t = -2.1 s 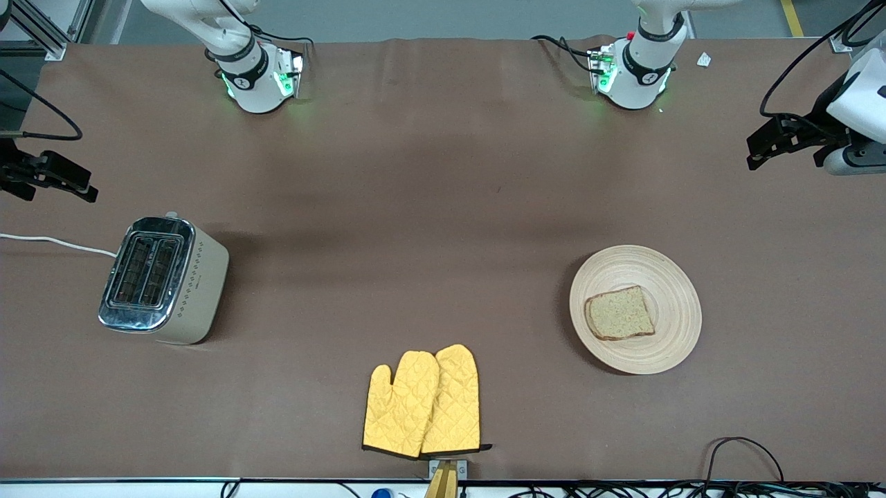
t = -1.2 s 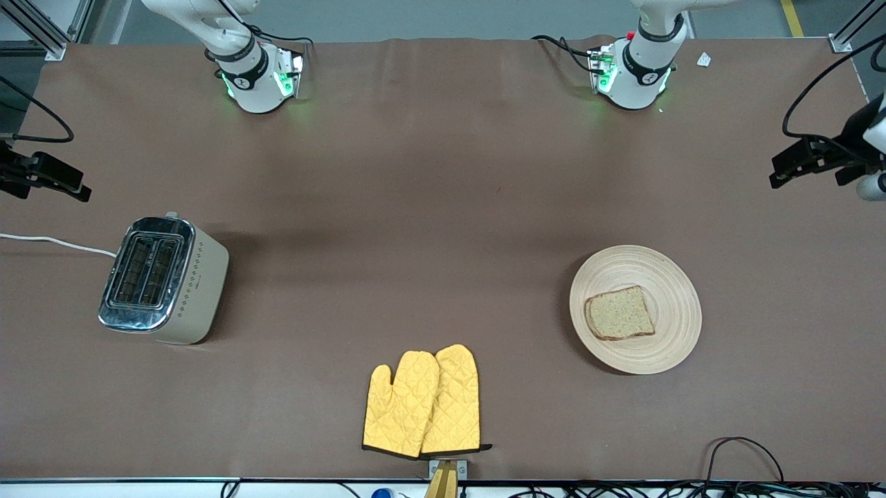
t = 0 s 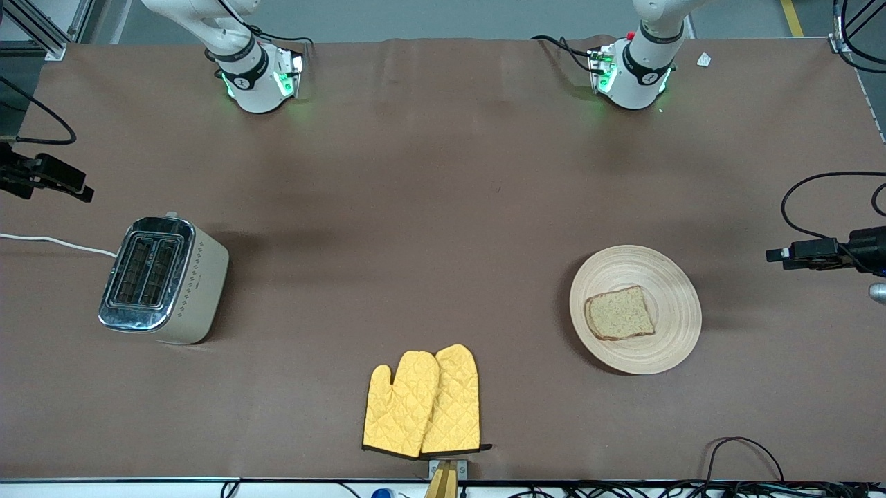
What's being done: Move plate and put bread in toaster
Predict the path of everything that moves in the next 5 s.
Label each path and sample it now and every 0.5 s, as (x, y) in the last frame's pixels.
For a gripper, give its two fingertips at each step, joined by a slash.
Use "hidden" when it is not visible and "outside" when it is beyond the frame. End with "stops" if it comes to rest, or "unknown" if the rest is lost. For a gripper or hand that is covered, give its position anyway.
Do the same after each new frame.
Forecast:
round wooden plate: (635, 308) (635, 308) (635, 308) (635, 308) (635, 308) (635, 308) (635, 308) (635, 308) (636, 310) (633, 317) (608, 317)
slice of bread: (619, 314) (619, 314) (619, 314) (619, 314) (619, 314) (619, 314) (619, 314) (619, 314) (620, 315) (615, 321) (590, 320)
robot's left gripper: (767, 257)/(783, 265) (741, 272)/(745, 283) (716, 288)/(716, 297) (708, 292)/(708, 300) (701, 299)/(702, 305) (692, 303)/(692, 307) (687, 307)/(688, 310) (684, 307)/(684, 309) (684, 308)/(685, 309) (688, 316)/(688, 316) (662, 318)/(662, 318)
robot's right gripper: (32, 193)/(89, 196) (33, 193)/(89, 196) (32, 193)/(89, 196) (32, 193)/(89, 196) (32, 193)/(89, 196) (50, 201)/(103, 202) (61, 191)/(115, 190) (59, 190)/(115, 189) stops

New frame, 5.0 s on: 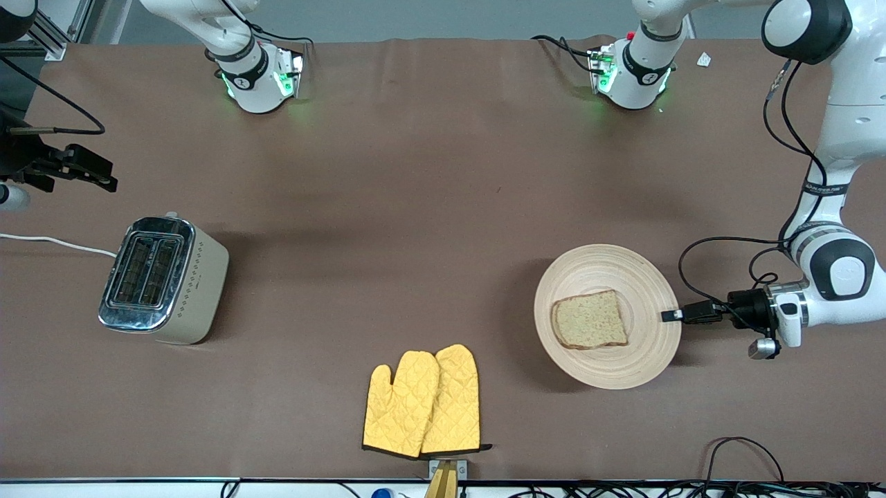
round wooden plate: (608, 317) (558, 300) (498, 279) (446, 270) (434, 265) stops
slice of bread: (590, 320) (537, 302) (481, 282) (429, 273) (419, 268) stops
robot's left gripper: (662, 318)/(662, 318) (616, 304)/(617, 305) (552, 287)/(554, 288) (487, 275)/(488, 276) (482, 273)/(483, 275) (473, 271)/(477, 274) (503, 296)/(515, 303) (573, 314)/(584, 318) (667, 299)/(683, 302) (722, 284)/(751, 284) (737, 233)/(785, 235)
robot's right gripper: (54, 186)/(113, 186) (56, 186)/(114, 186) (52, 186)/(112, 186) (49, 185)/(109, 185) (41, 184)/(103, 184) (53, 186)/(114, 183) (168, 233)/(213, 230) (295, 247)/(337, 248) (342, 266)/(379, 269) (362, 268)/(390, 271) (371, 263)/(395, 266)

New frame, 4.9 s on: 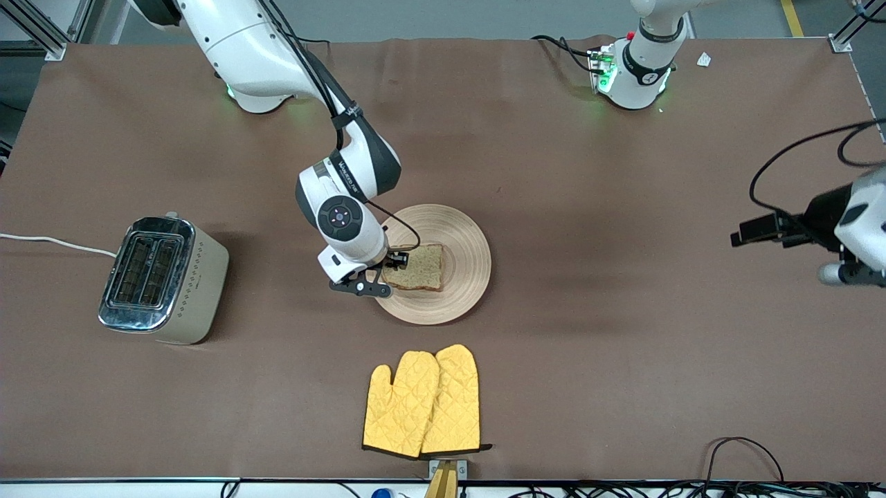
slice of bread: (413, 267) (413, 267) (413, 267) (416, 268) (387, 266) (355, 265) (313, 262) (223, 259) (134, 255) (107, 258) (127, 264)
robot's left gripper: (734, 242)/(780, 243) (773, 181)/(829, 180) (759, 146)/(820, 145) (755, 141)/(816, 141) (747, 149)/(807, 151) (749, 151)/(809, 153) (759, 156)/(819, 157) stops
robot's right gripper: (370, 263)/(394, 266) (370, 263)/(393, 266) (374, 260)/(396, 263) (387, 262)/(390, 262) (388, 261)/(389, 262) (362, 244)/(363, 244) (291, 239)/(291, 239) (203, 224)/(204, 224) (90, 226)/(91, 227) (91, 246)/(91, 246) (105, 247)/(106, 248)

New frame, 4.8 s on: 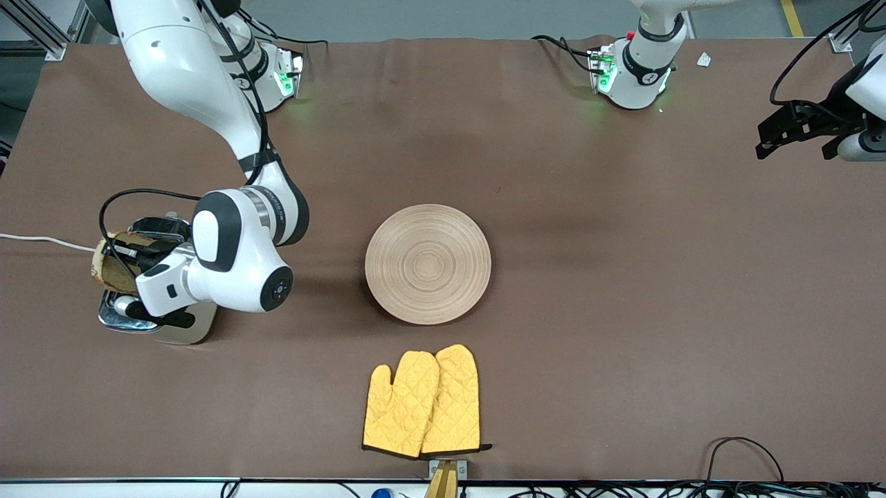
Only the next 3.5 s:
slice of bread: (125, 263) (130, 266) (131, 270) hidden hidden hidden (155, 277) (155, 277)
robot's right gripper: (103, 247)/(104, 248) (108, 251)/(109, 251) (109, 257)/(109, 257) (104, 260)/(107, 261) (94, 259)/(132, 268) (103, 253)/(157, 269) (69, 237)/(120, 250) (28, 206)/(81, 213)

